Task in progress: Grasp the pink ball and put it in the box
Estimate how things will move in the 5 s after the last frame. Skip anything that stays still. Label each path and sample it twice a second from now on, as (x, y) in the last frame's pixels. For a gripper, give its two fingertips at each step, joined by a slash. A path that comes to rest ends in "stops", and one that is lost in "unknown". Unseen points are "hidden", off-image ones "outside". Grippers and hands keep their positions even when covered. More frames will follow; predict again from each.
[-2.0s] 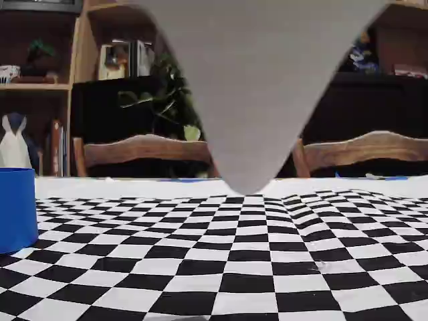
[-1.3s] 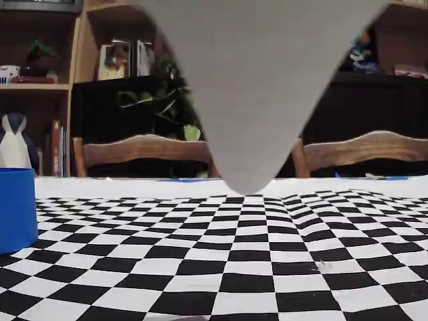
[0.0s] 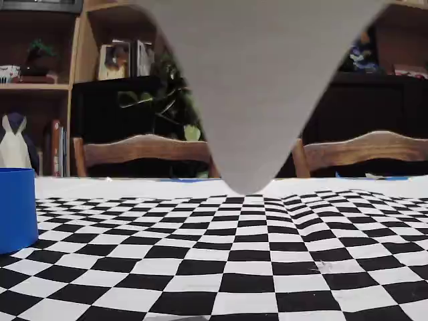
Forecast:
white robot gripper: (245, 190)/(245, 193) (245, 180)/(245, 183) (245, 169)/(245, 172) (245, 159)/(245, 162) outside outside outside outside outside outside outside

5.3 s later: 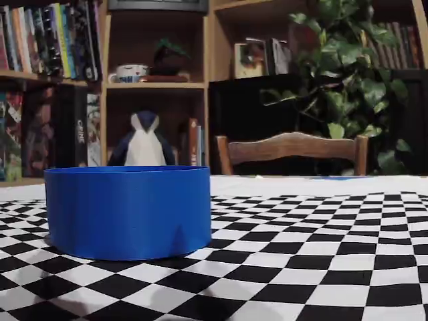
pink faceted ball: hidden hidden (91, 234) (127, 234) (149, 234) (171, 234) (180, 234) (176, 233) (169, 233) (165, 233) (162, 233)
white robot gripper: outside outside outside outside outside (106, 12)/(263, 15) (105, 47)/(265, 50) (105, 75)/(265, 78) (106, 100)/(264, 104) (108, 119)/(264, 124) (109, 138)/(264, 142)

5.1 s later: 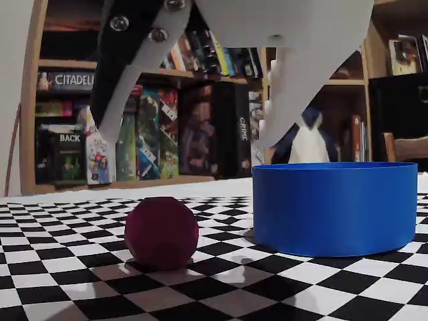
pink faceted ball: (162, 233) (165, 233) (169, 233) (172, 233) (174, 233) (176, 233) (179, 232) (181, 232) stops
white robot gripper: (110, 141)/(263, 146) (111, 152)/(264, 156) (113, 163)/(264, 166) (115, 174)/(264, 177) (116, 186)/(264, 189) (118, 198)/(264, 202) (119, 209)/(264, 213) (120, 215)/(264, 219) (121, 218)/(264, 222) (122, 224)/(264, 227) (122, 229)/(264, 232)

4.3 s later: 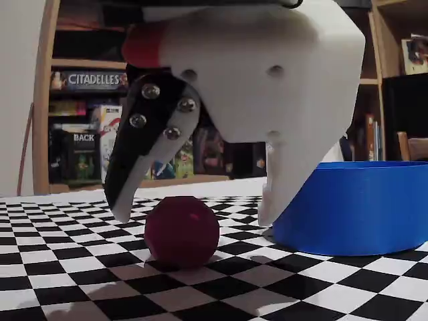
pink faceted ball: (182, 232) (184, 232) (185, 232) (185, 232) (185, 232) (197, 230) (218, 227) (222, 191) (221, 146) (221, 101) (220, 82)
white robot gripper: (122, 221)/(263, 224) (122, 228)/(264, 231) (122, 226)/(264, 230) (123, 226)/(263, 229) (124, 226)/(263, 229) (143, 227)/(263, 228) (174, 228)/(264, 226) (180, 193)/(263, 190) (180, 148)/(262, 145) (180, 103)/(261, 100) (178, 86)/(261, 82)

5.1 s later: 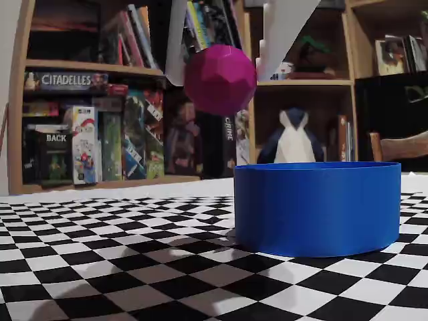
pink faceted ball: (220, 80) (220, 80) (220, 78) (220, 73) (220, 74) (221, 85) (221, 95) (221, 104) (222, 110) stops
white robot gripper: (178, 84)/(261, 80) (178, 84)/(261, 80) (178, 81)/(260, 78) (179, 76)/(259, 73) (181, 77)/(259, 74) (182, 88)/(258, 85) (184, 98)/(257, 95) (186, 108)/(256, 105) (186, 114)/(256, 111) stops

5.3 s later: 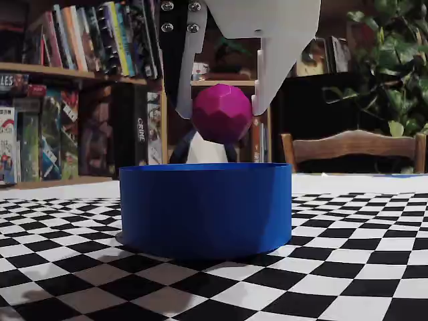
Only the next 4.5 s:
white robot gripper: (187, 117)/(256, 114) (176, 113)/(255, 110) (183, 90)/(252, 88) (219, 39)/(247, 40) (241, 18)/(243, 20) (240, 41)/(241, 44) (241, 84)/(241, 87) (246, 182)/(246, 185) (246, 186)/(246, 189) (245, 189)/(245, 193)

